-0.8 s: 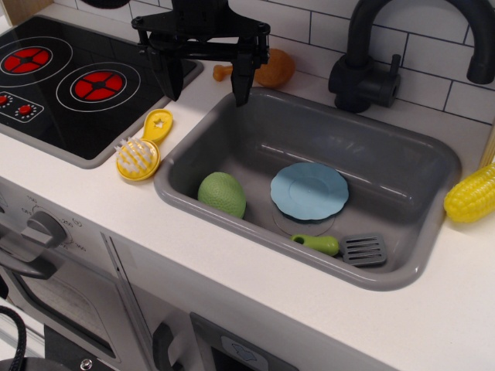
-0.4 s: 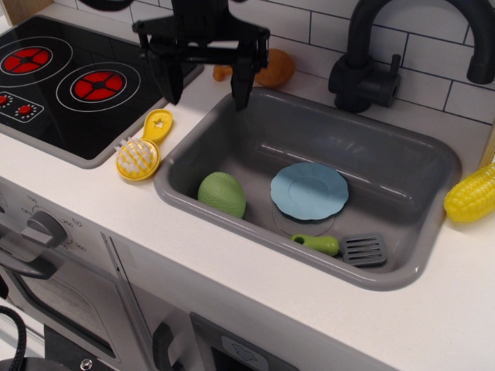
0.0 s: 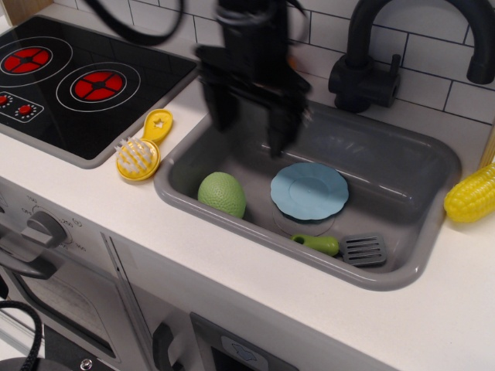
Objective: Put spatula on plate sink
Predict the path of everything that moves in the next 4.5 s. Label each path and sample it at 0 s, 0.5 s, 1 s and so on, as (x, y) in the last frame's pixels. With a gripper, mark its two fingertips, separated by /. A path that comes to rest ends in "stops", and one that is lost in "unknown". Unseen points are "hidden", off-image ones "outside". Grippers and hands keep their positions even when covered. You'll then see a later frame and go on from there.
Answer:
green and gray spatula: (343, 247) (343, 247) (343, 247) (343, 247) (343, 247) (343, 244) (342, 238) (337, 208) (319, 185) (314, 178)
black gripper: (223, 131)/(276, 157) (253, 162)/(287, 191) (283, 192)/(299, 224) (308, 218)/(309, 252) (315, 229)/(317, 257) (324, 240)/(327, 256) (324, 241)/(330, 253) (311, 222)/(325, 233) (293, 204)/(311, 214) (292, 199)/(312, 209)

